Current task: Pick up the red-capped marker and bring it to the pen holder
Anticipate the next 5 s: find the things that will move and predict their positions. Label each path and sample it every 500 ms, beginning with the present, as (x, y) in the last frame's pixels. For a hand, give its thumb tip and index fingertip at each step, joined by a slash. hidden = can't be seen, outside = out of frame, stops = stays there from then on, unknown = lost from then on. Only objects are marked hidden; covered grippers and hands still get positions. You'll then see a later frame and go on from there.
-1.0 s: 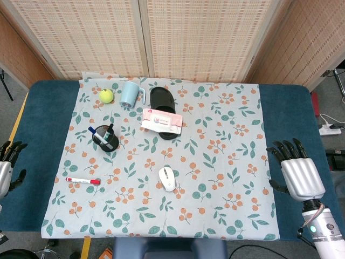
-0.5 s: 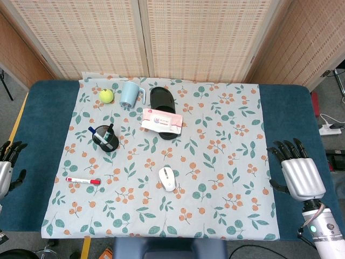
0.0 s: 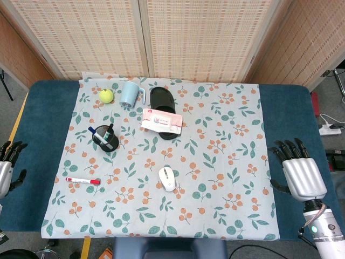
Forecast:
red-capped white marker: (83, 181) (83, 181) (83, 181) (83, 181) (83, 182) (82, 184) (81, 183) (73, 168) (63, 137) (84, 121) (105, 123)
left robot hand: (25, 170)/(27, 144) (36, 174)/(38, 147) (76, 186)/(82, 164) (92, 190)/(100, 174) (93, 189)/(99, 175) (93, 188)/(97, 178) (92, 186)/(95, 179) (83, 172)/(86, 166) (67, 139)/(69, 132) (83, 119)/(84, 112) (103, 119)/(103, 112)

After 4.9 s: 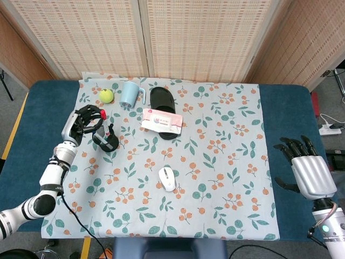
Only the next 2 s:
red-capped white marker: (105, 122) (106, 123) (109, 133) stops
left robot hand: (102, 119)/(102, 112) (103, 119)/(103, 112) (105, 122)/(105, 105) (97, 129)/(98, 108) (75, 147)/(81, 125)
right robot hand: (275, 178)/(273, 146) (275, 179)/(273, 146) (275, 179)/(273, 146) (273, 179)/(271, 147) (269, 181)/(266, 149)

